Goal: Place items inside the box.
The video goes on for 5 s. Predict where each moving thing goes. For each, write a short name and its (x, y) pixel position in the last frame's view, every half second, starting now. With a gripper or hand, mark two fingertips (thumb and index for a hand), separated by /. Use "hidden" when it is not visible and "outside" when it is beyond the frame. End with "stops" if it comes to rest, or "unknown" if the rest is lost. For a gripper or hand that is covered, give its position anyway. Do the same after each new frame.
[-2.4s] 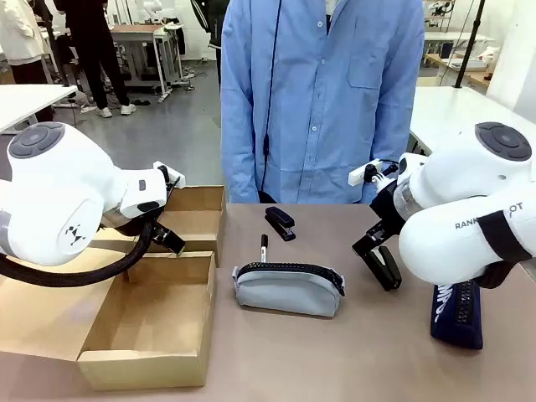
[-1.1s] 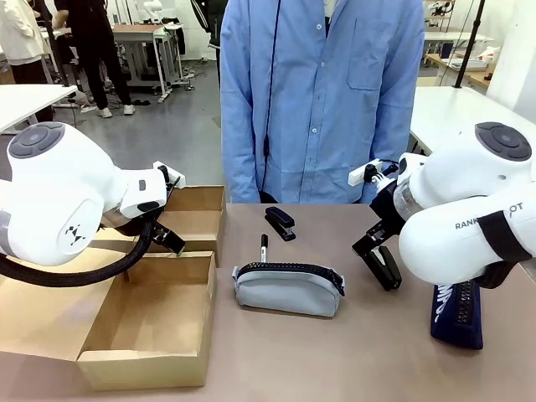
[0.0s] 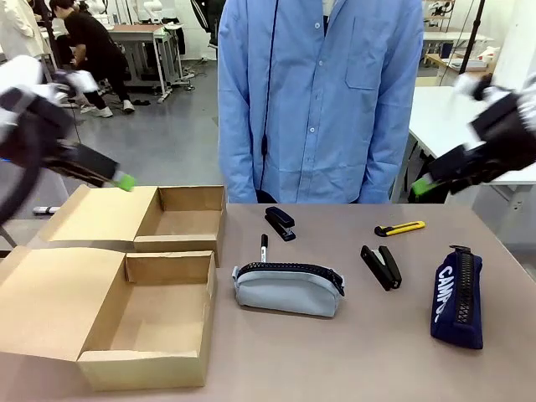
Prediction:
large black stapler: (381, 267) (381, 267) (381, 267) (381, 267) (381, 267) (337, 223) (292, 179) (224, 201) (181, 225) stops
hand on the left: outside outside outside outside outside outside (289, 157)/(283, 189) (233, 199)/(217, 213) (195, 229)/(166, 234) outside outside
hand on the right: outside outside outside outside (358, 202)/(365, 218) (323, 182)/(324, 199) (287, 162)/(284, 180) (317, 184)/(318, 196) outside outside outside
robot's left gripper: (120, 189)/(96, 186) outside outside outside stops
robot's right gripper: (463, 194)/(431, 187) outside outside outside outside/(530, 197) outside outside outside outside (390, 237)/(384, 263) (380, 254)/(378, 285)

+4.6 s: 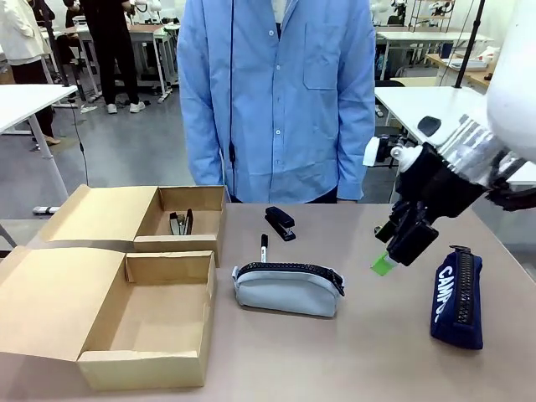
grey pencil case: (289, 290) (289, 290) (289, 290) (289, 290) (286, 287) (265, 269) (244, 251) (223, 233) (206, 219) stops
hand on the left: outside outside outside (260, 228)/(252, 243) (271, 259)/(266, 281) (256, 246)/(246, 264) (240, 233)/(226, 247) (225, 220)/(207, 229) (213, 210)/(191, 215) outside outside
hand on the right: outside outside outside outside (353, 203)/(358, 210) outside outside outside outside outside (332, 205)/(338, 214)
robot's right gripper: (383, 241)/(377, 269) (370, 263)/(369, 297) (329, 247)/(326, 281) (306, 250)/(303, 283) (413, 234)/(398, 256) (515, 232)/(489, 243) (515, 232)/(489, 243) (515, 232)/(489, 243) outside/(530, 245) (493, 262)/(440, 256) (516, 258)/(458, 249)

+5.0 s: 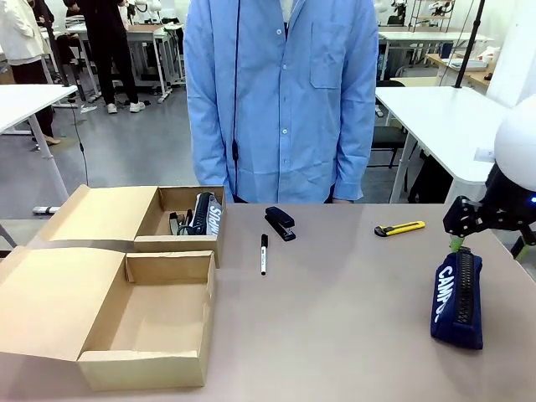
navy CAMPUS pencil case: (457, 299) (457, 299) (457, 299) (457, 299) (462, 301) (466, 296) (453, 261) (414, 278) (379, 315) (335, 308) (219, 288)
yellow utility knife: (399, 229) (399, 229) (399, 229) (399, 229) (399, 229) (400, 229) (379, 201) (337, 163) (271, 152) (194, 168) (169, 216)
hand on the left: outside outside outside outside outside outside outside (303, 164)/(306, 176) (268, 148)/(275, 160) (187, 165)/(189, 177) (170, 218)/(161, 224)
hand on the right: (332, 205)/(338, 214) outside (337, 205)/(343, 214) (339, 205)/(345, 214) (353, 186)/(352, 195) (389, 225)/(396, 240) (376, 199)/(378, 206) (340, 160)/(337, 169) (327, 169)/(333, 179) (338, 200)/(344, 204) outside
robot's right gripper: (516, 258)/(458, 249) (498, 272)/(445, 261) (495, 301)/(444, 290) (470, 300)/(464, 299) (473, 300)/(463, 298) (474, 294)/(470, 293) (466, 249)/(463, 248) (408, 273)/(406, 273) (378, 318)/(375, 318) (345, 313)/(341, 313) (216, 281)/(212, 279)

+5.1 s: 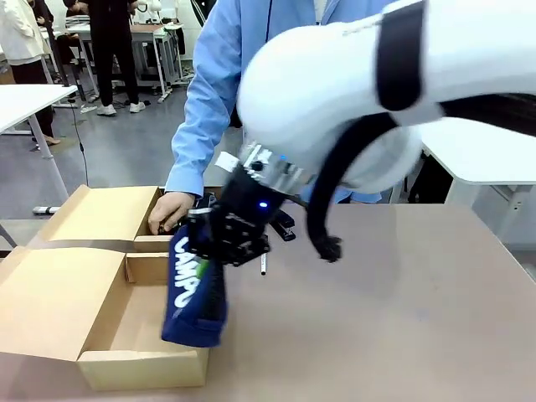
navy CAMPUS pencil case: (196, 284) (194, 286) (179, 292) (160, 298) (142, 305) (135, 317) (139, 319) stops
white marker with black cap: (264, 255) (264, 255) (264, 255) (264, 255) (264, 255) (264, 255) (264, 255) (264, 255) (264, 253) (263, 246) (261, 229)
cardboard box with hinged lid: (109, 313) (109, 313) (110, 314) (110, 314) (111, 315) (109, 324) (110, 324) stops
hand on the left: (167, 229)/(155, 234) (172, 217)/(156, 226) outside outside outside outside outside outside outside (270, 234)/(265, 249) (266, 219)/(265, 235)
robot's right gripper: (199, 277)/(195, 276) (202, 278)/(198, 276) (180, 271)/(176, 269) (162, 280)/(158, 279) (150, 293)/(146, 291) (136, 317)/(132, 316) (146, 318)/(142, 318) (155, 321)/(130, 317) (164, 320)/(123, 314) (165, 312)/(115, 305) (160, 285)/(99, 268)

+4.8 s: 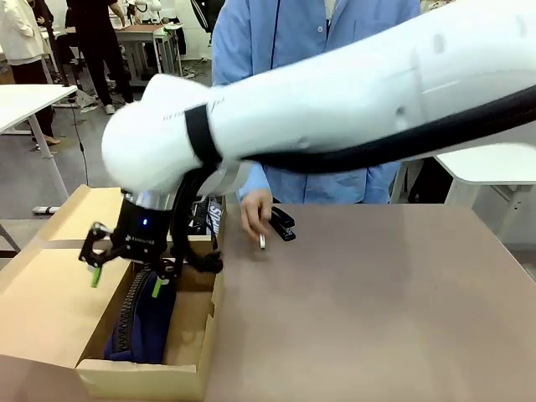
white marker with black cap: (261, 229) hidden (164, 224) (162, 226) stops
cardboard box with hinged lid: (143, 221) (143, 221) (143, 221) (143, 221) (143, 221) (143, 221) (143, 221) (143, 221) (143, 221) (145, 215) (159, 212)
hand on the left: (266, 219)/(265, 235) outside (182, 211)/(169, 225) outside outside outside outside outside outside outside (162, 152)/(152, 165)
hand on the right: outside outside outside outside outside outside outside outside (312, 170)/(316, 182) (241, 204)/(237, 214) (203, 216)/(196, 231)
robot's right gripper: (152, 294)/(96, 282) (220, 268)/(170, 231) (268, 278)/(229, 230) (264, 244)/(228, 191) (414, 190)/(409, 120) outside outside outside outside (440, 231)/(423, 185) (394, 236)/(364, 205)

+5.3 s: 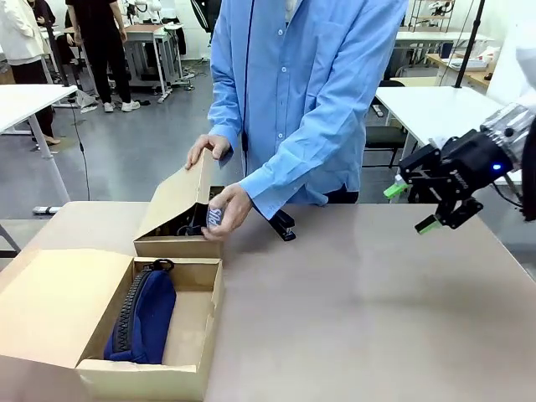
hand on the left: (216, 157)/(193, 163) (222, 178)/(207, 177) (224, 188)/(214, 188) (224, 188)/(216, 192) (227, 182)/(219, 192) (234, 188)/(226, 192) outside outside outside outside outside
hand on the right: (209, 204)/(207, 229) (205, 206)/(211, 228) (213, 222)/(215, 239) (214, 227)/(215, 240) (232, 213)/(237, 232) (281, 171)/(283, 179) outside outside outside outside outside
robot's right gripper: (419, 233)/(389, 200) (416, 243)/(386, 210) (417, 244)/(386, 211) (417, 244)/(386, 211) (417, 244)/(386, 211) (405, 238)/(374, 207) (319, 219)/(287, 209) (315, 226)/(284, 222) (308, 224)/(279, 223) (301, 220)/(273, 224) (293, 229)/(279, 231)

